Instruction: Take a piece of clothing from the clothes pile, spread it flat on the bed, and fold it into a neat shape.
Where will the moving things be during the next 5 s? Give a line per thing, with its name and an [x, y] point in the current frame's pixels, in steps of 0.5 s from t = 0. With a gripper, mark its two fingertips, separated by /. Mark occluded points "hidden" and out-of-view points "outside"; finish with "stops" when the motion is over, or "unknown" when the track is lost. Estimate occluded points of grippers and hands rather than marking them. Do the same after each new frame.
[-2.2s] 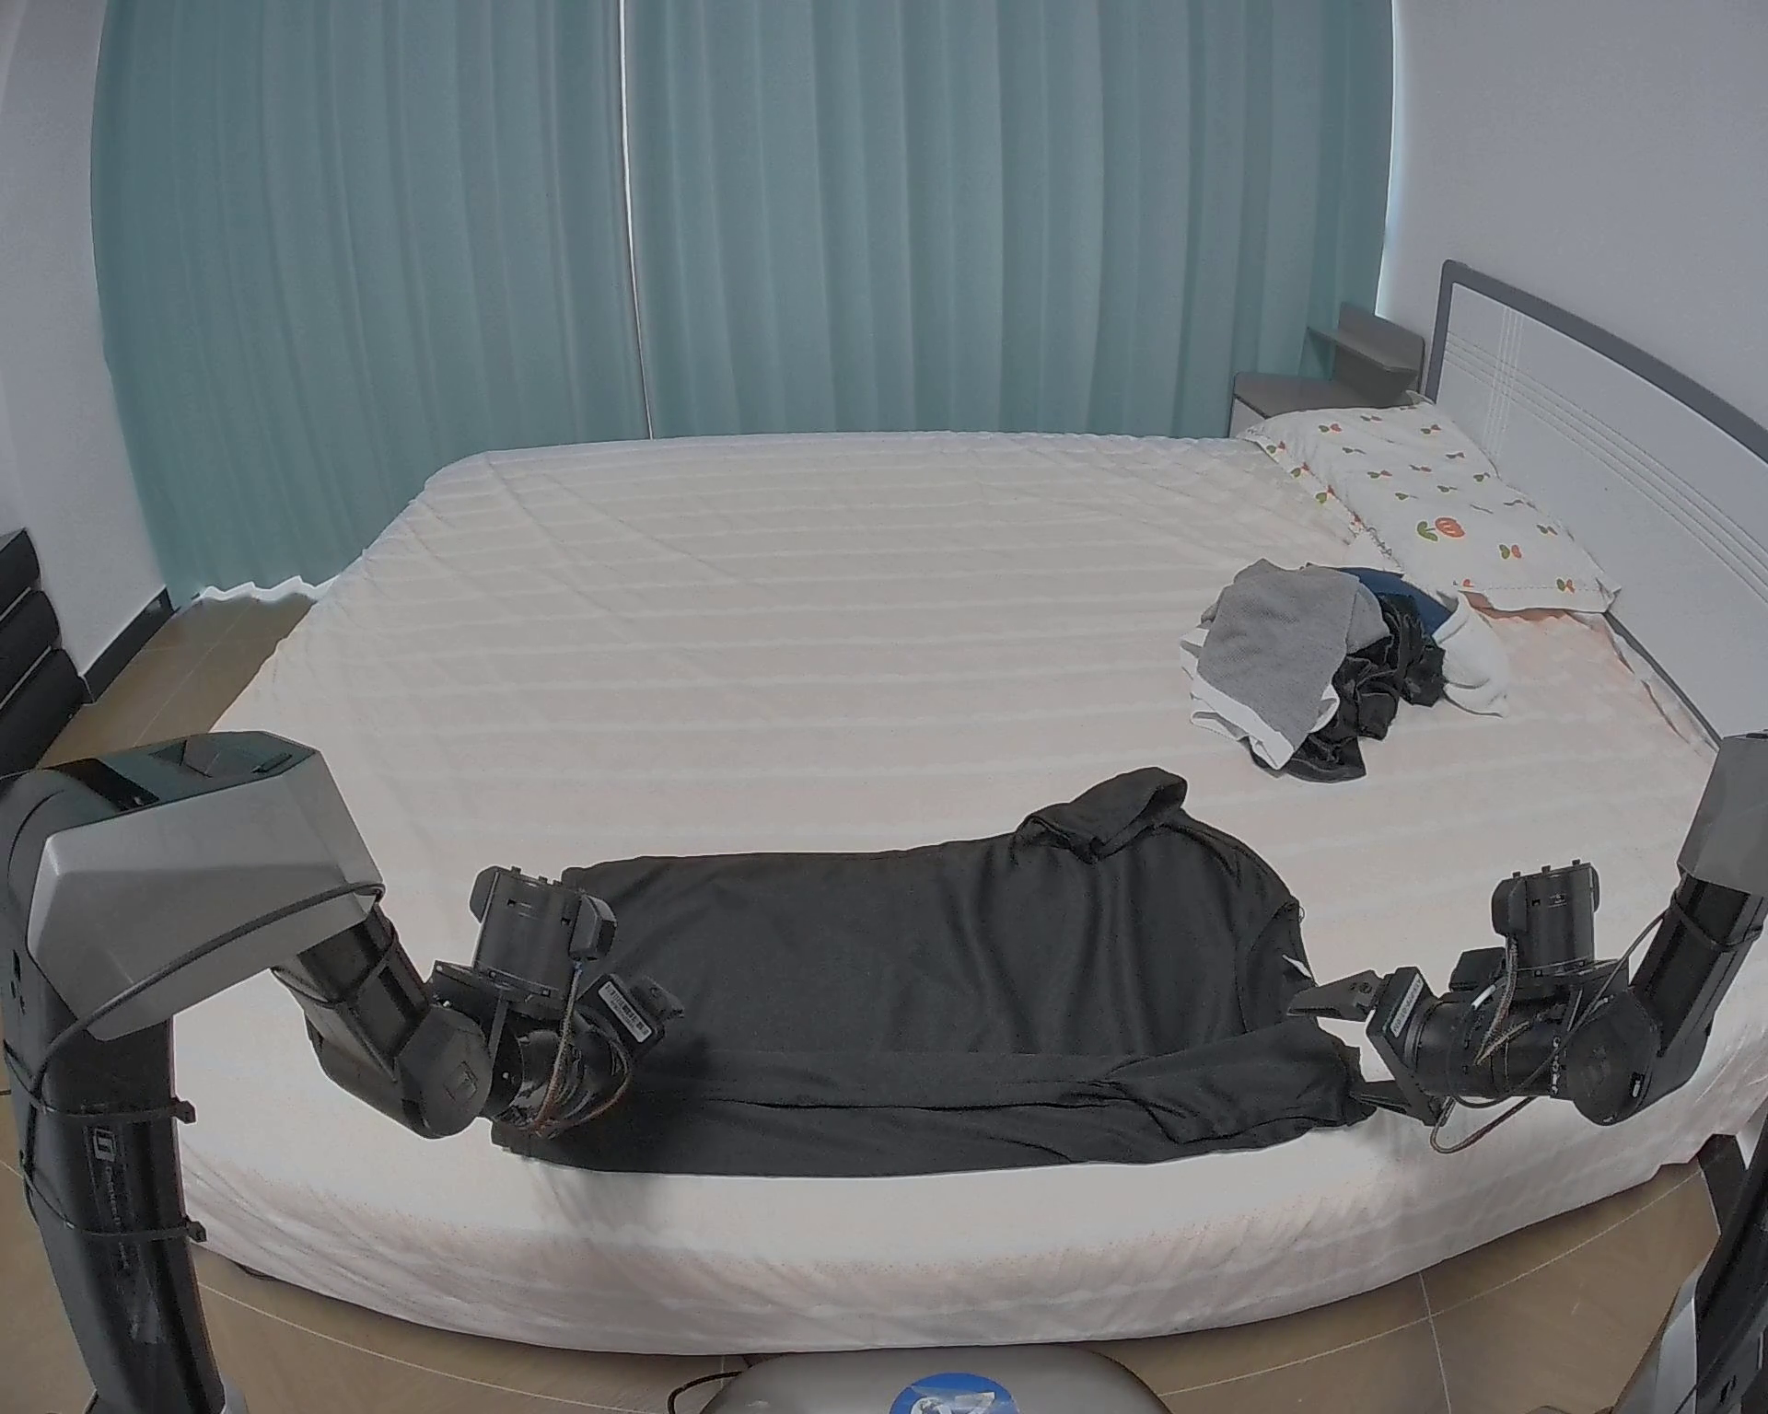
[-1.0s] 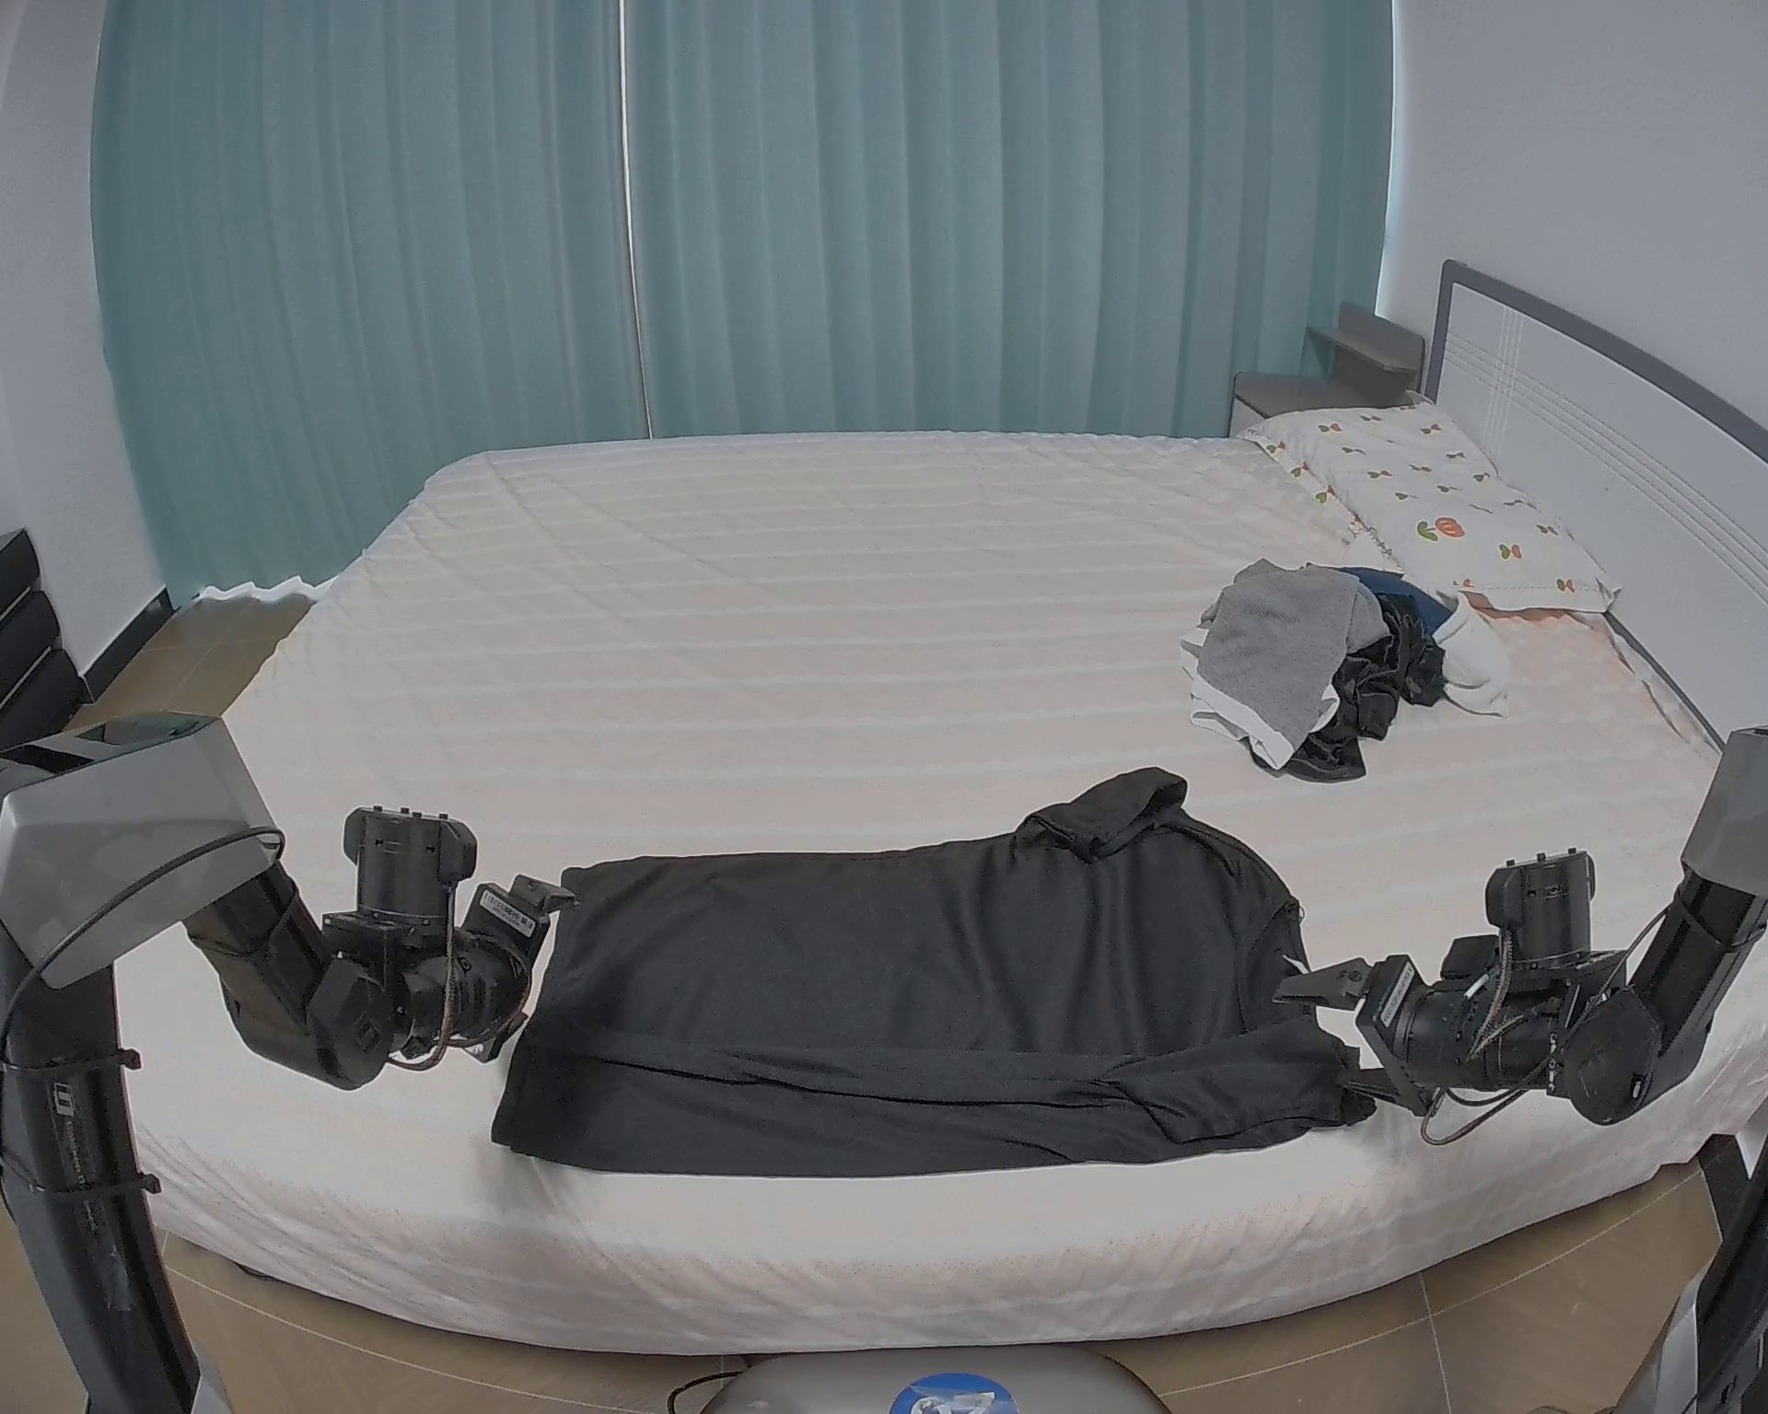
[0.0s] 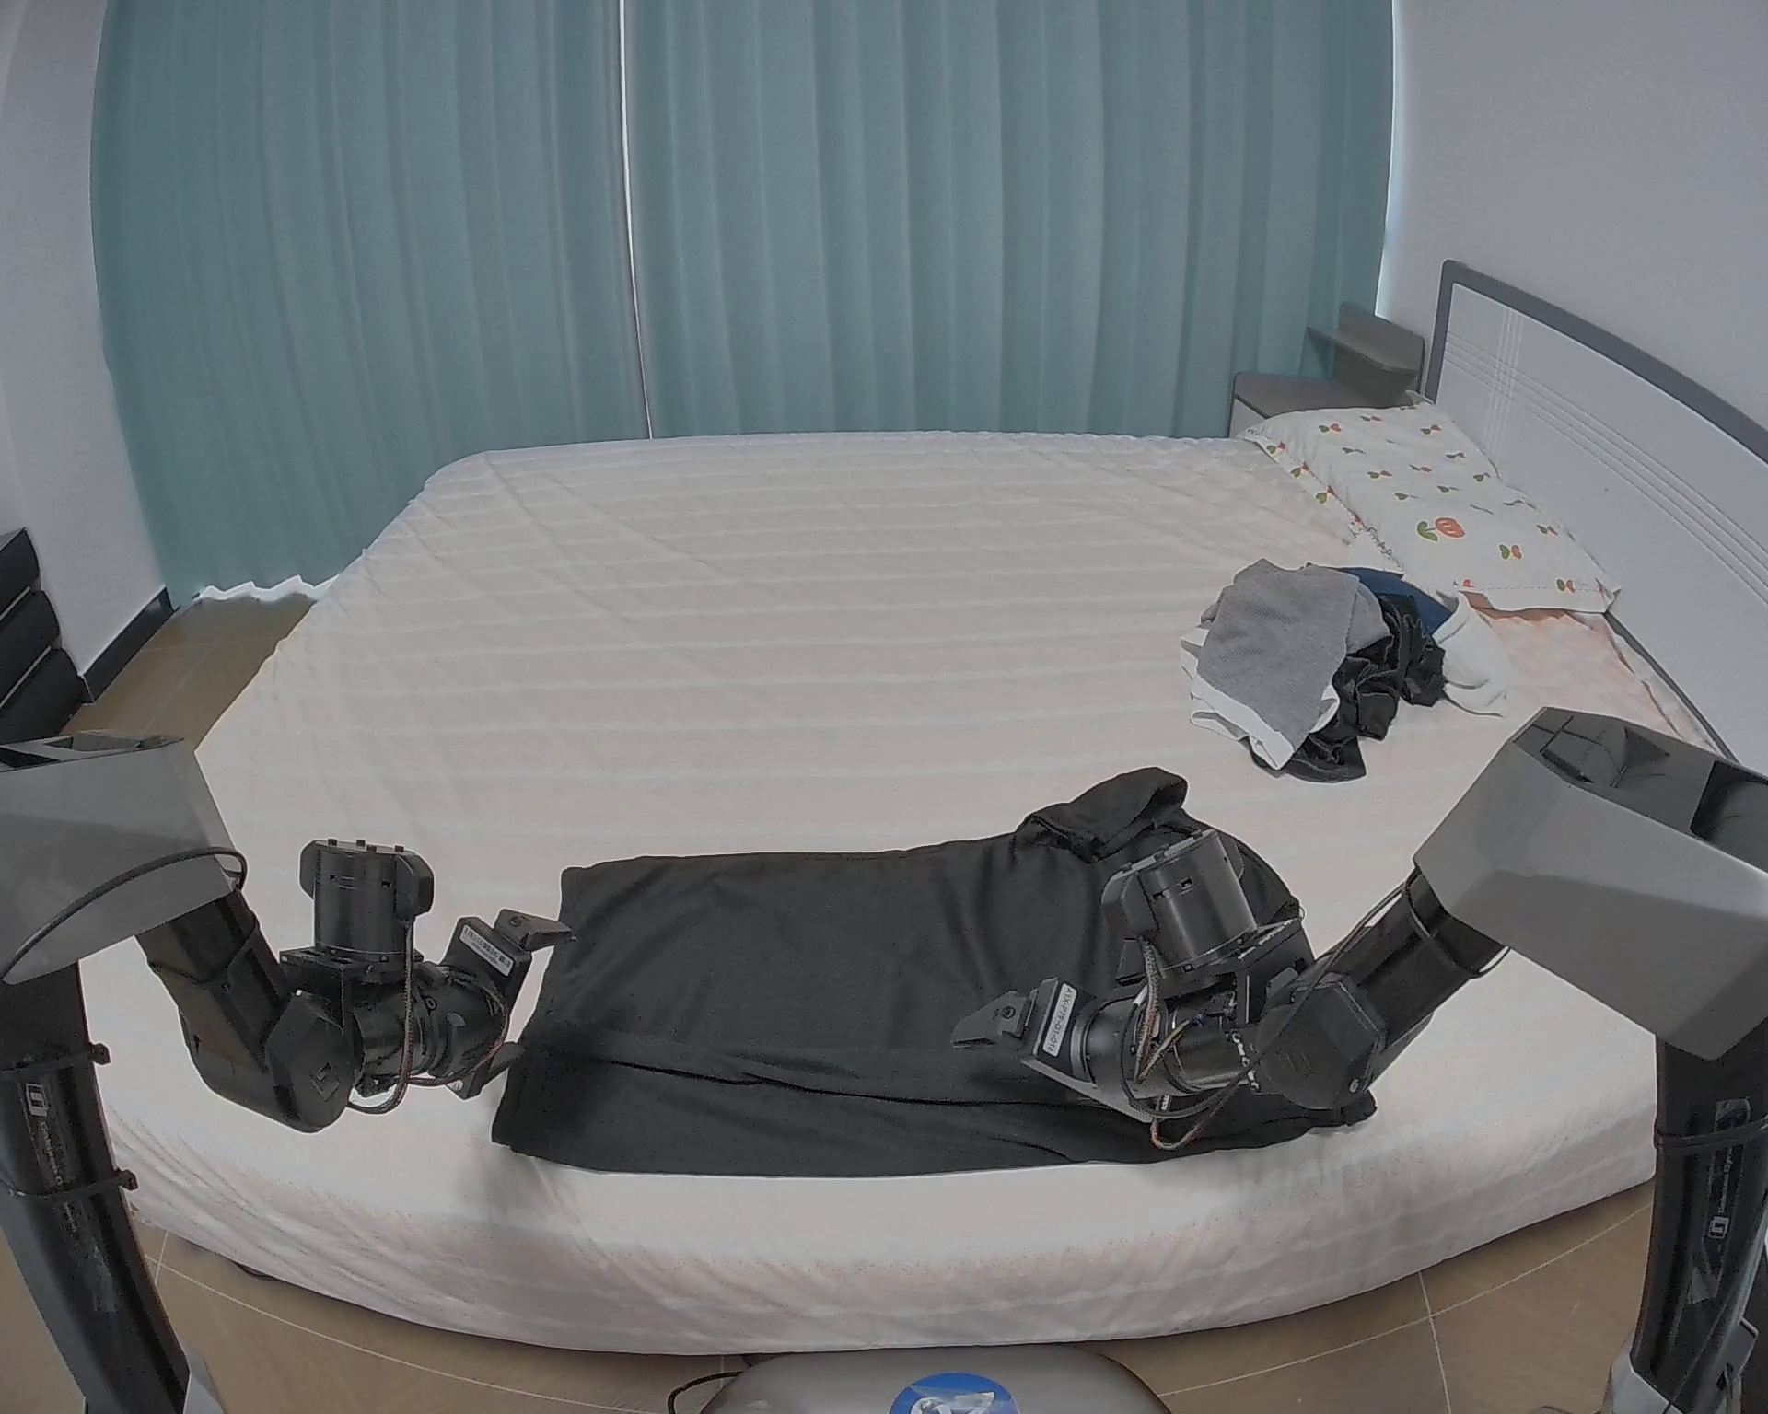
robot's left gripper: [519, 1043]/[566, 934] [521, 1045]/[568, 936] [522, 1048]/[570, 940] [524, 1037]/[573, 930] [527, 1026]/[604, 943] [531, 1038]/[613, 965] [531, 1047]/[612, 974] [530, 1050]/[611, 977] [516, 1049]/[594, 974] [507, 1044]/[584, 969] [527, 1020]/[605, 945]
robot's right gripper: [963, 1024]/[1071, 1080] [961, 1067]/[1079, 1098] [957, 963]/[1064, 1013] [990, 944]/[1095, 999] [1200, 960]/[1295, 1011] [1292, 982]/[1371, 1031] [1293, 1004]/[1368, 1054] [1293, 1005]/[1342, 1036] [1336, 996]/[1339, 999] [1347, 972]/[1350, 975] [1338, 985]/[1342, 988]

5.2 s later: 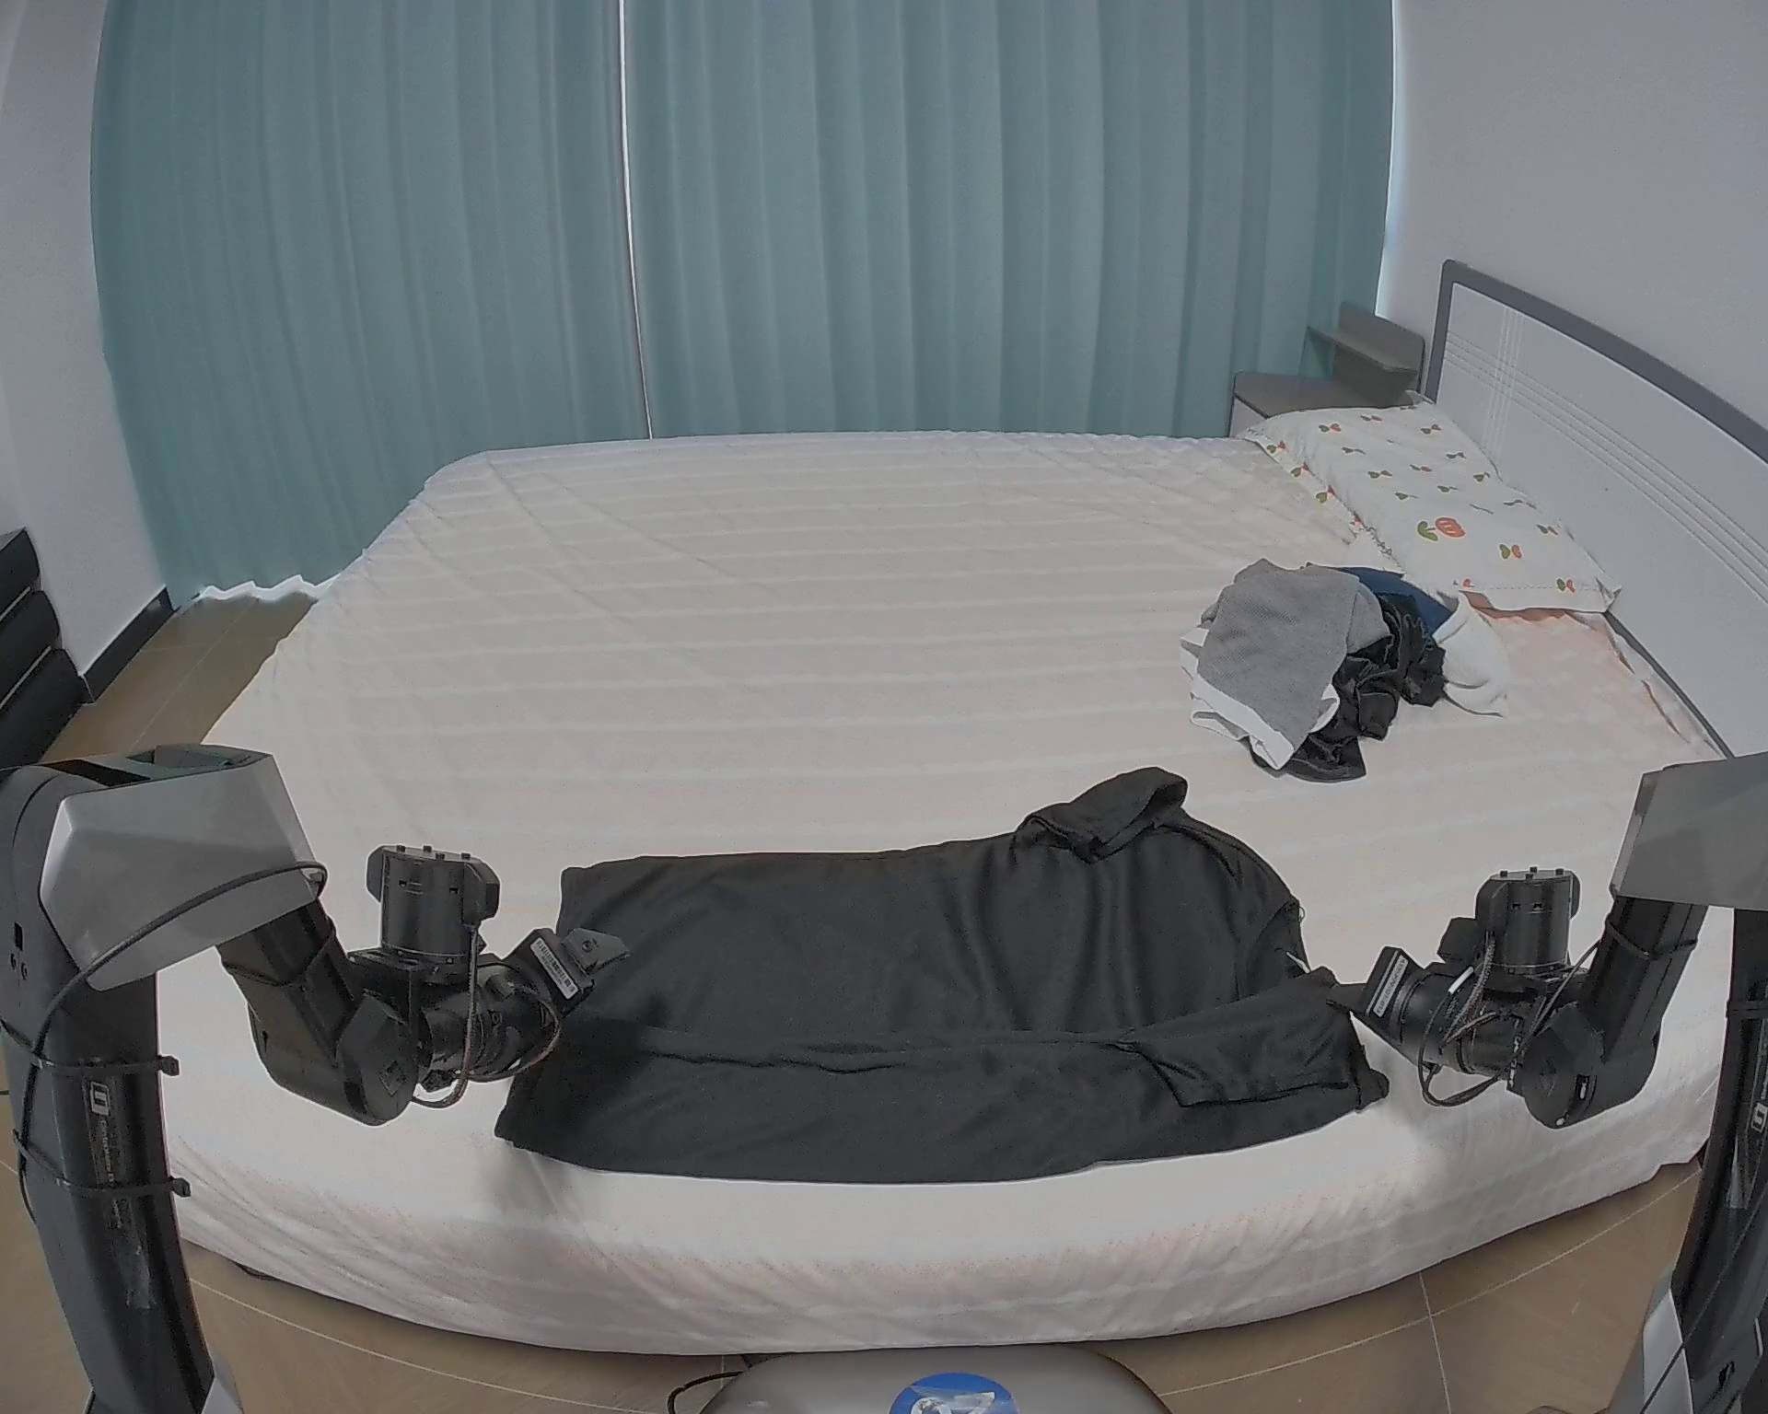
black T-shirt: [950, 1003] [950, 1003] [950, 1003] [950, 1000] [950, 1000] [950, 1000] [950, 1013] [955, 1047] stops
robot's left gripper: [541, 1022]/[621, 949] [548, 1031]/[628, 961] [553, 1006]/[558, 1002] [522, 998]/[526, 993] [531, 1006]/[535, 1002] [493, 1042]/[570, 967] [481, 1024]/[552, 940] [487, 1016]/[556, 931] [492, 971]/[561, 887] [528, 920]/[599, 847] [546, 945]/[622, 881]
robot's right gripper: [1337, 986]/[1341, 988] [1337, 986]/[1341, 989] [1338, 981]/[1341, 983] [1340, 961]/[1343, 964] [1328, 963]/[1332, 965] [1300, 937]/[1365, 989] [1333, 910]/[1395, 966] [1327, 915]/[1390, 970] [1326, 921]/[1388, 976] [1325, 925]/[1387, 979] [1311, 940]/[1375, 993]

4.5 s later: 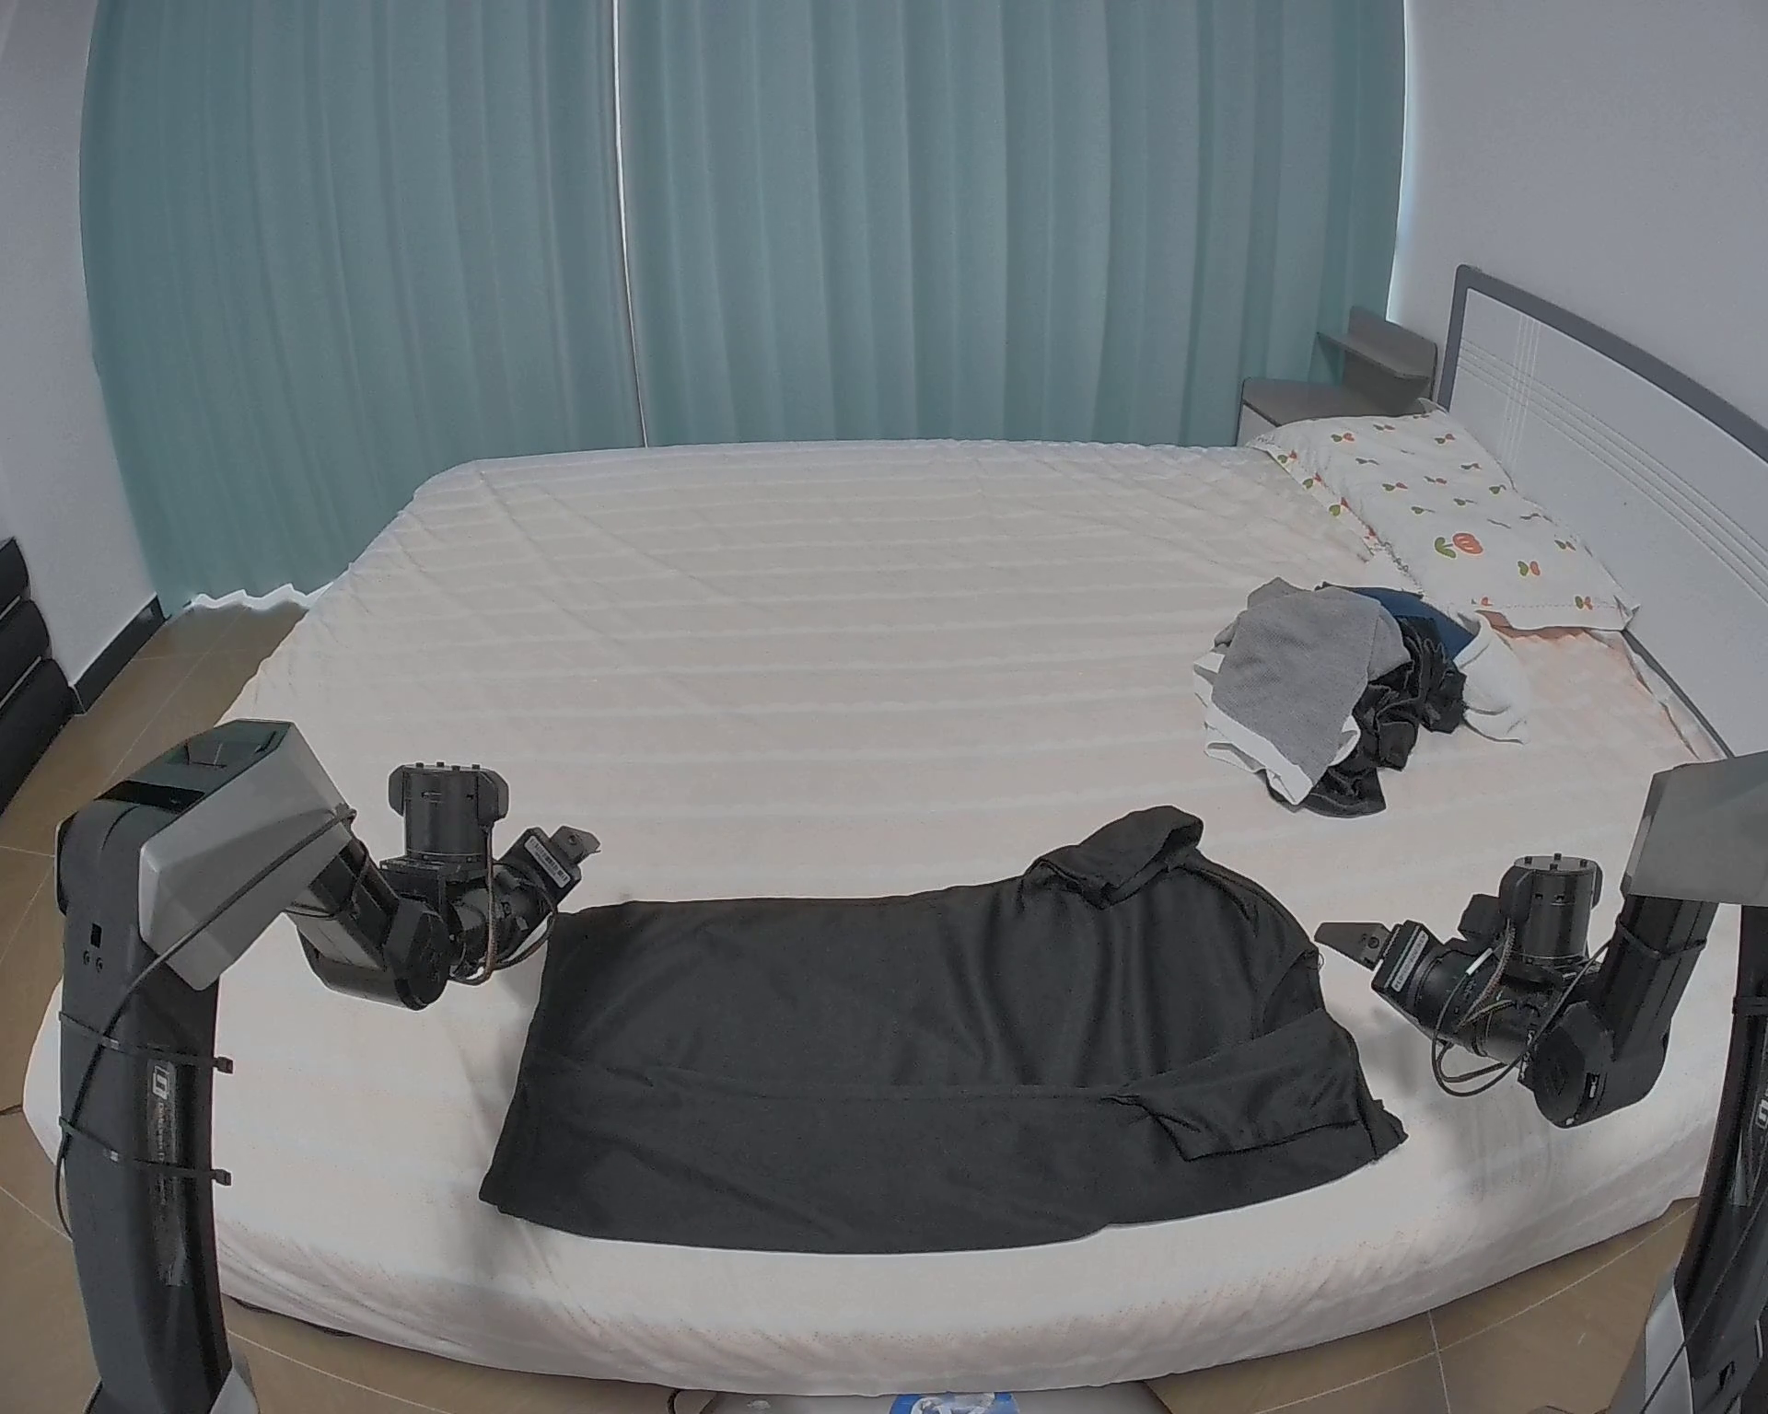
robot's left gripper: [528, 920]/[599, 847] [546, 945]/[622, 881] [572, 904]/[576, 900] [554, 898]/[558, 894] [552, 896]/[556, 891] [552, 908]/[556, 903] [552, 910]/[556, 905] [552, 908]/[556, 904] [544, 900]/[548, 895] [527, 888]/[531, 883] [526, 880]/[530, 875]
robot's right gripper: [1325, 925]/[1387, 979] [1311, 940]/[1375, 993] [1311, 944]/[1375, 997] [1310, 929]/[1374, 982] [1255, 856]/[1330, 894] [1188, 855]/[1272, 867] [1177, 854]/[1261, 867] [1212, 862]/[1226, 864] [1253, 834]/[1257, 836] [1273, 810]/[1277, 813] [1279, 806]/[1282, 809]

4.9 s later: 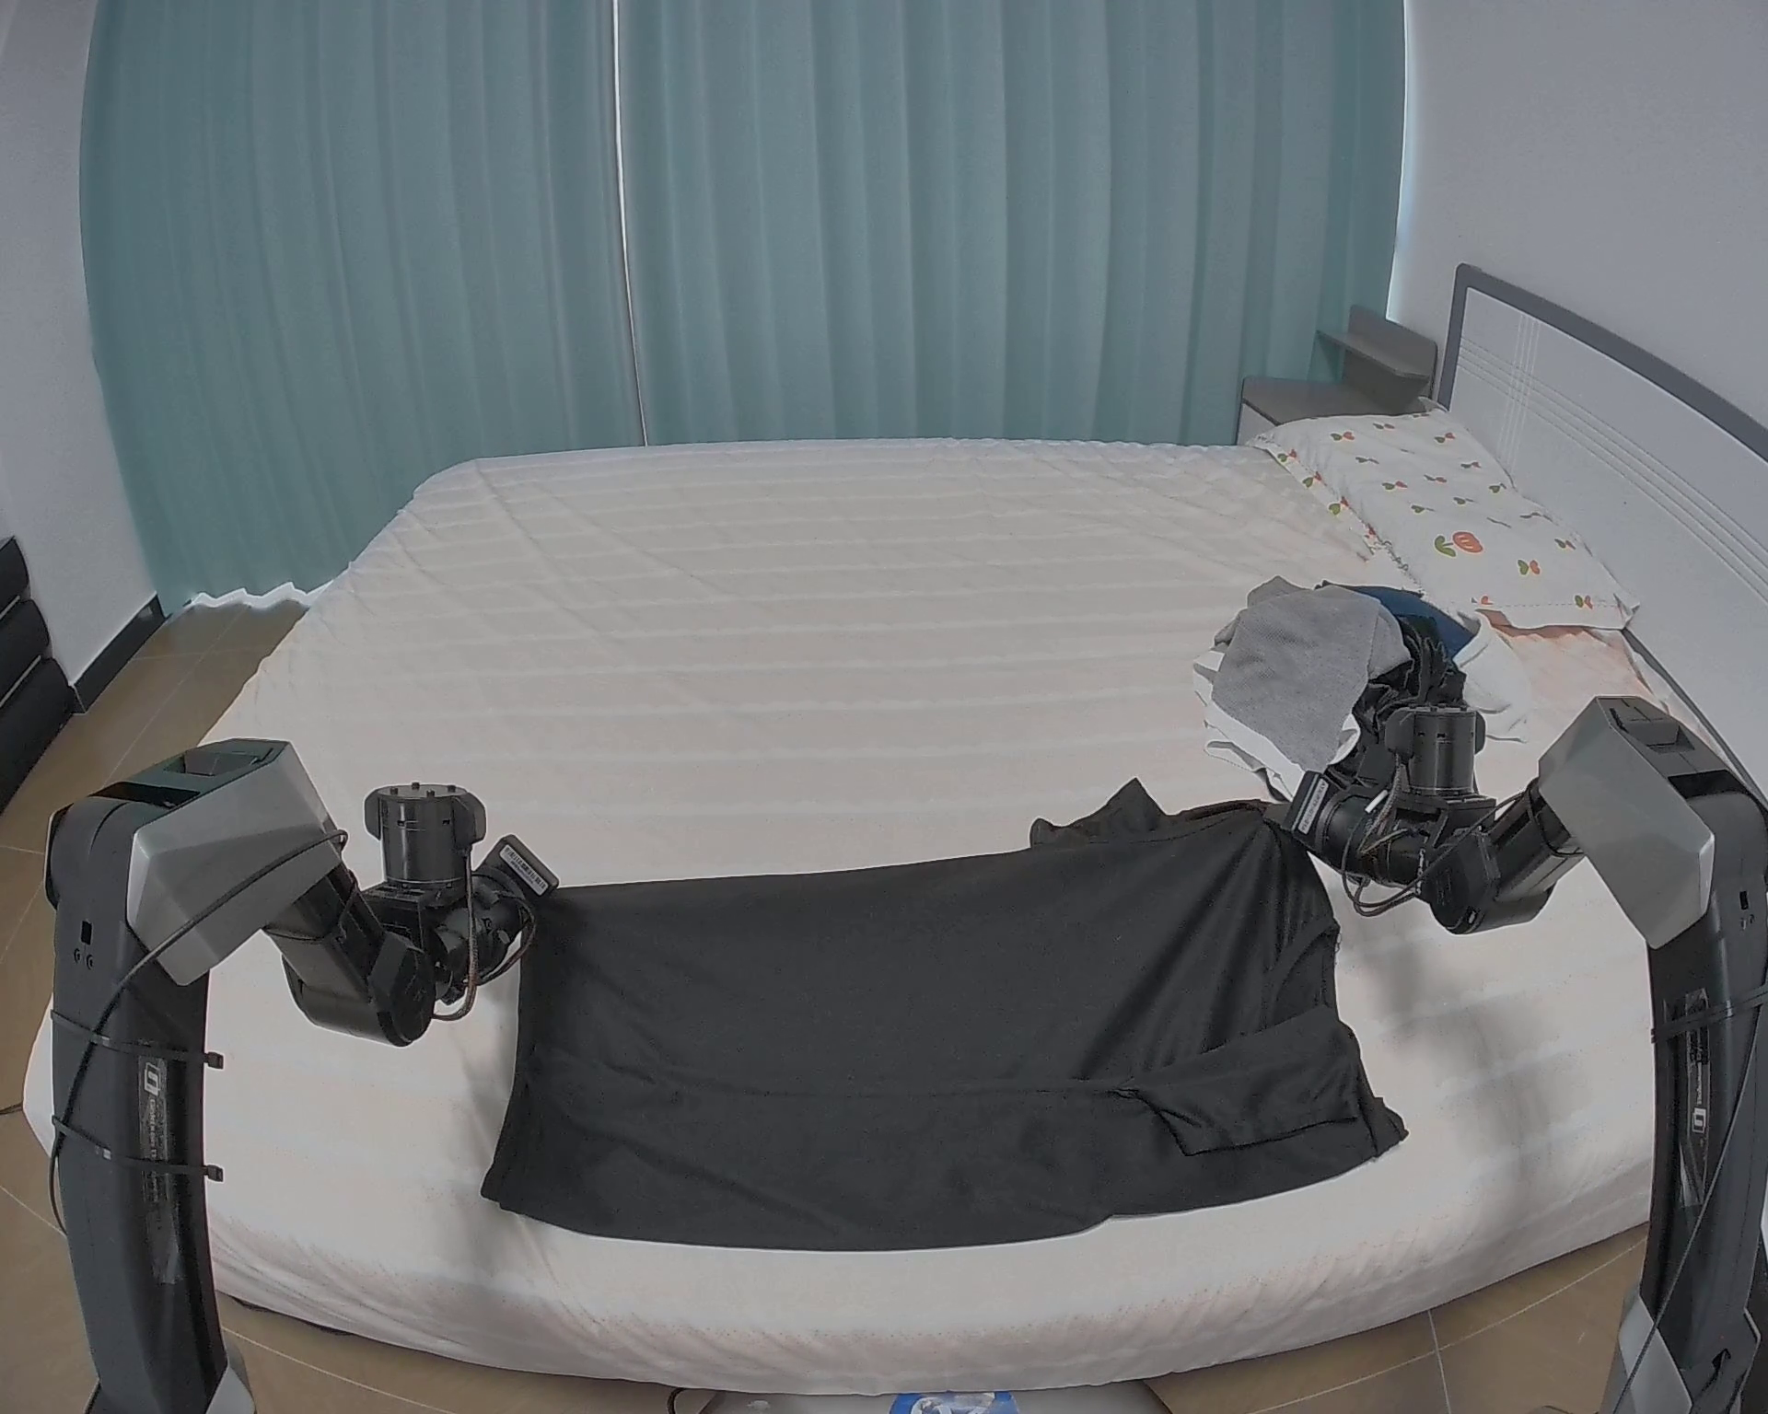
black T-shirt: [959, 1033] [959, 1031] [954, 1039] [951, 1043] [951, 1048] [953, 1053] [953, 1056] [954, 1065] [956, 1086] [956, 1101] [956, 1105]
robot's left gripper: [526, 884]/[531, 879] [521, 877]/[525, 872] [519, 873]/[523, 868] [500, 887]/[504, 883] [505, 876]/[509, 872] [533, 877]/[538, 873] [517, 905]/[522, 902] [499, 914]/[504, 912] [501, 969]/[507, 967] [499, 1012]/[505, 1011] [445, 1032]/[543, 1017]
robot's right gripper: [1279, 804]/[1282, 807] [1277, 800]/[1281, 803] [1269, 822]/[1273, 824] [1280, 838]/[1284, 841] [1284, 840]/[1288, 842] [1273, 853]/[1277, 856] [1288, 867]/[1291, 869] [1292, 887]/[1296, 889] [1313, 957]/[1316, 959] [1323, 1015]/[1327, 1016] [1307, 1011]/[1376, 1028]

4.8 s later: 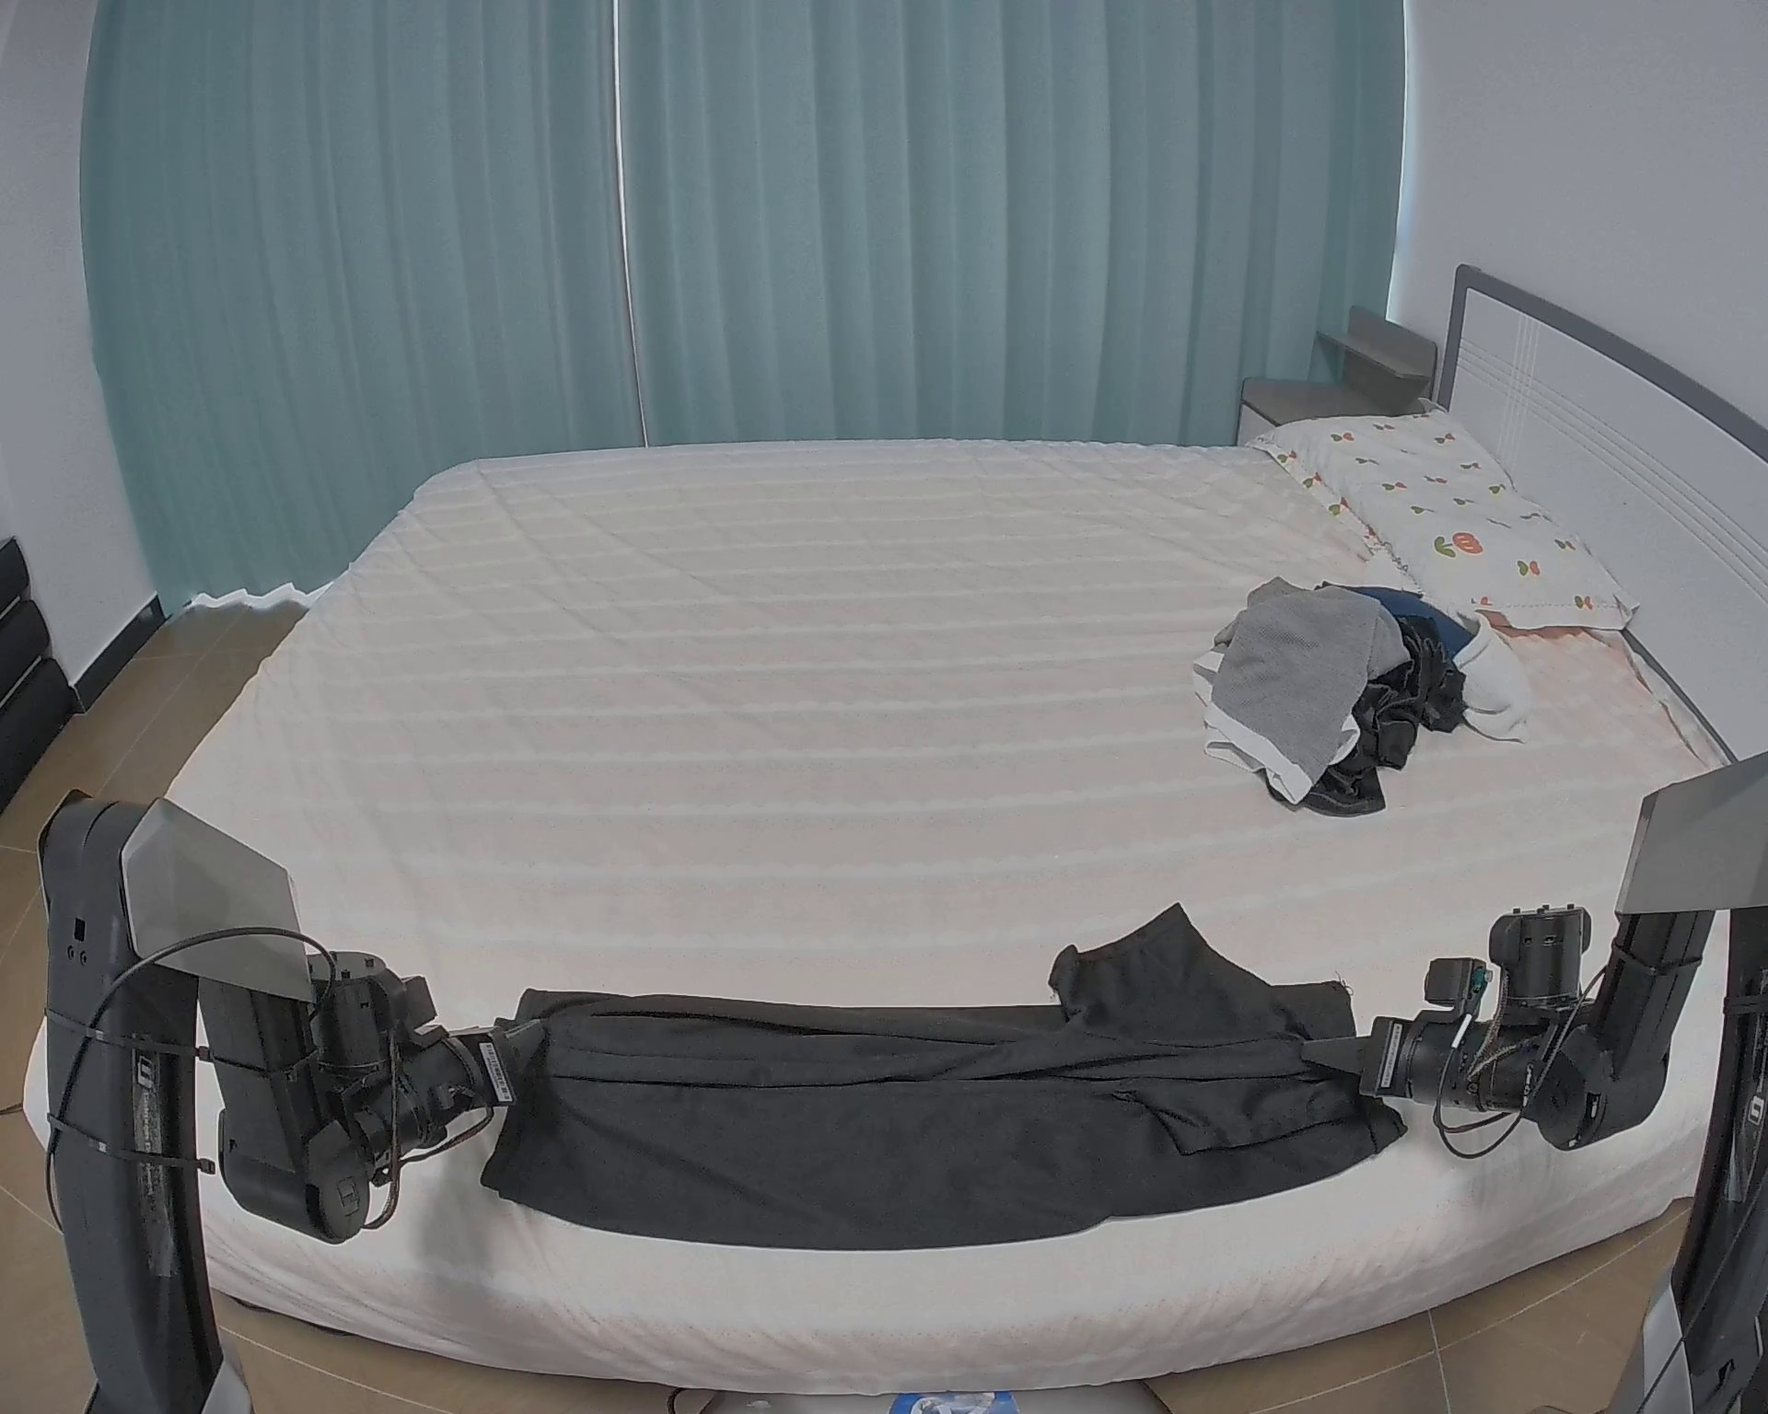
robot's left gripper: [471, 1032]/[540, 1024] [427, 1002]/[513, 961] [481, 1011]/[559, 944] [530, 986]/[608, 918] [531, 1000]/[595, 948] [550, 981]/[554, 977] [536, 966]/[540, 962] [516, 947]/[519, 943] [516, 966]/[556, 923] [534, 988]/[600, 936] [550, 986]/[555, 983]
robot's right gripper: [1309, 1037]/[1343, 1043] [1346, 952]/[1404, 998] [1352, 931]/[1402, 995] [1336, 932]/[1386, 997] [1329, 938]/[1379, 1003] [1301, 945]/[1354, 1004] [1326, 952]/[1329, 955] [1342, 925]/[1345, 929] [1339, 941]/[1342, 944] stops

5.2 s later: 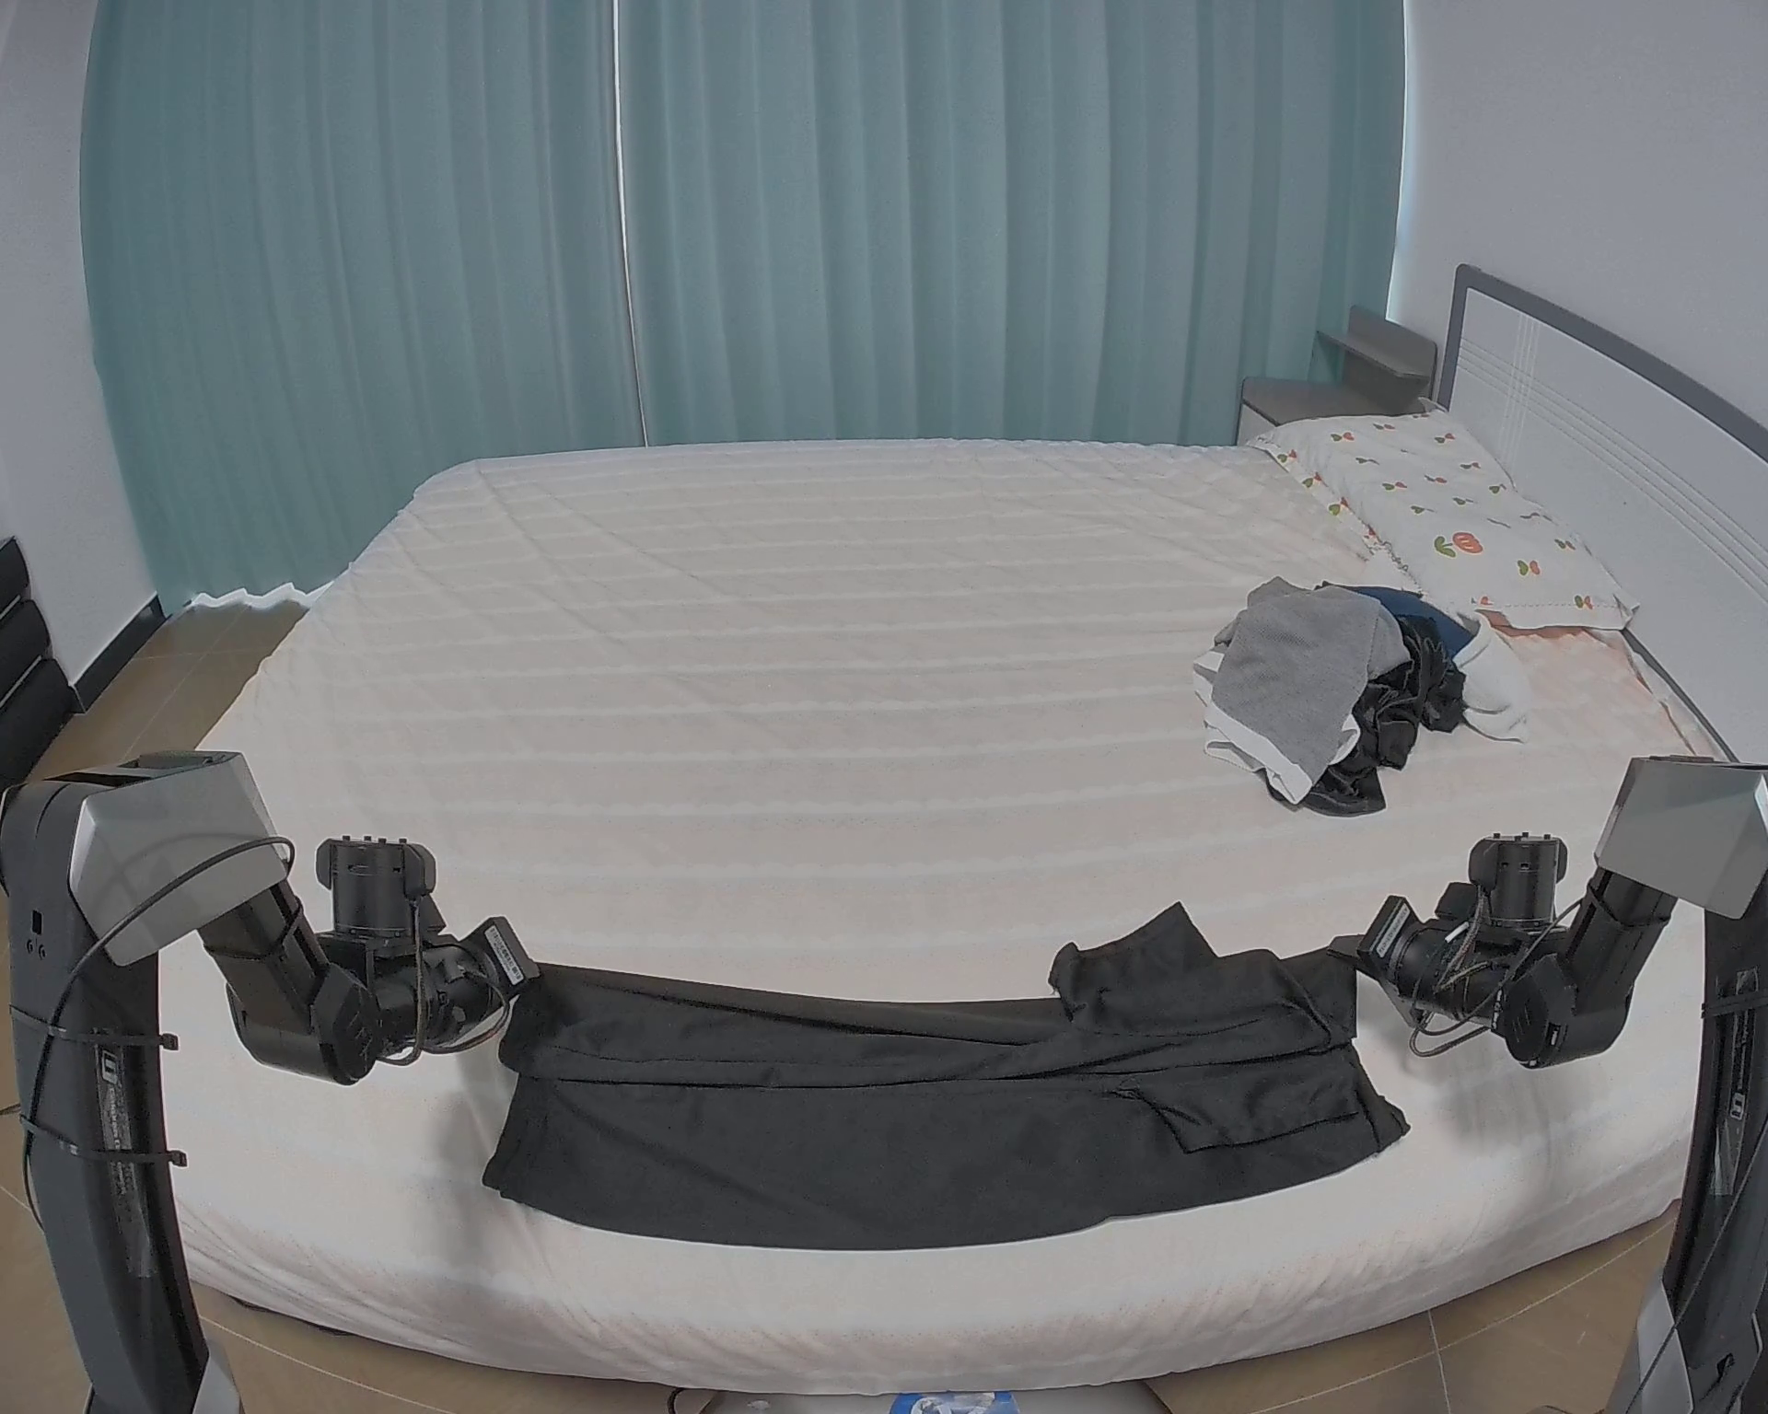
robot's left gripper: [528, 967]/[532, 964] [515, 942]/[519, 938] [513, 968]/[551, 935] [489, 983]/[556, 912] [487, 985]/[553, 912] [482, 982]/[548, 910] [480, 983]/[546, 911] [470, 980]/[537, 906] [464, 992]/[539, 910] [481, 1056]/[565, 979] [494, 1049]/[577, 975]
robot's right gripper: [1341, 936]/[1343, 939] [1343, 929]/[1345, 932] [1317, 914]/[1362, 970] [1303, 902]/[1362, 959] [1214, 918]/[1283, 963] [1259, 971]/[1263, 973] [1278, 1016]/[1282, 1018] [1274, 1040]/[1309, 1050] [1279, 977]/[1347, 1046] [1266, 992]/[1336, 1073] [1263, 994]/[1335, 1074]

